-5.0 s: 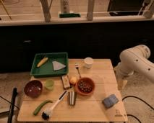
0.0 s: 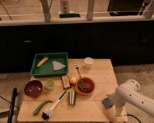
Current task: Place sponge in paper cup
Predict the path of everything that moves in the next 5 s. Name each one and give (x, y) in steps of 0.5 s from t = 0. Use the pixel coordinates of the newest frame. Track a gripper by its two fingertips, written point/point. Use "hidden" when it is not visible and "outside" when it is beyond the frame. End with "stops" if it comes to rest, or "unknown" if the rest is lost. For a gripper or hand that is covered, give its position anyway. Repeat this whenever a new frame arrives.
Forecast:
blue-grey sponge: (110, 101) (110, 101) (110, 101) (110, 101) (110, 101) (110, 102) (110, 102) (110, 97) (109, 93) (108, 88) (107, 84)
robot's right gripper: (119, 115)/(108, 97) (118, 115)/(108, 98) (117, 116)/(107, 99) (117, 116)/(107, 99) (116, 115)/(106, 98) (117, 113)/(106, 97) (117, 109)/(109, 99) (113, 102)/(112, 101) (111, 96)/(111, 96) (110, 87)/(109, 86) (109, 83)/(108, 82)

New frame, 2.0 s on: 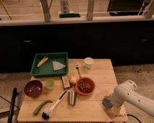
blue-grey sponge: (110, 101) (110, 102) (110, 102) (110, 97) (109, 93) (108, 88) (107, 84) (106, 82) (104, 80) (102, 78) (101, 75)
robot's right gripper: (116, 115)/(106, 98) (117, 113)/(106, 97) (117, 109)/(109, 99) (113, 102)/(112, 101) (111, 96)/(111, 96) (110, 87)/(109, 86) (109, 83)/(108, 82) (108, 79)/(107, 78) (106, 74)/(105, 74) (104, 71)/(103, 70) (102, 68)/(101, 67)

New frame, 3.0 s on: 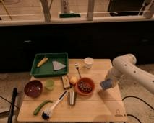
blue-grey sponge: (107, 84) (106, 82) (104, 80) (102, 78) (101, 75) (99, 73) (98, 71) (96, 69) (94, 67) (93, 65) (91, 63)
robot's right gripper: (109, 83)/(108, 82) (108, 79)/(107, 78) (106, 74)/(105, 74) (104, 71)/(103, 70) (102, 68)/(101, 67) (100, 65)/(99, 65) (97, 63)/(97, 62) (96, 62)/(95, 61) (95, 61)/(94, 60) (94, 61)/(93, 61) (92, 62)/(92, 61)

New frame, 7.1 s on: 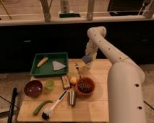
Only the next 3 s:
robot's right gripper: (89, 58)/(88, 57) (92, 60)/(86, 56) (94, 62)/(84, 54) (95, 63)/(84, 54) stops

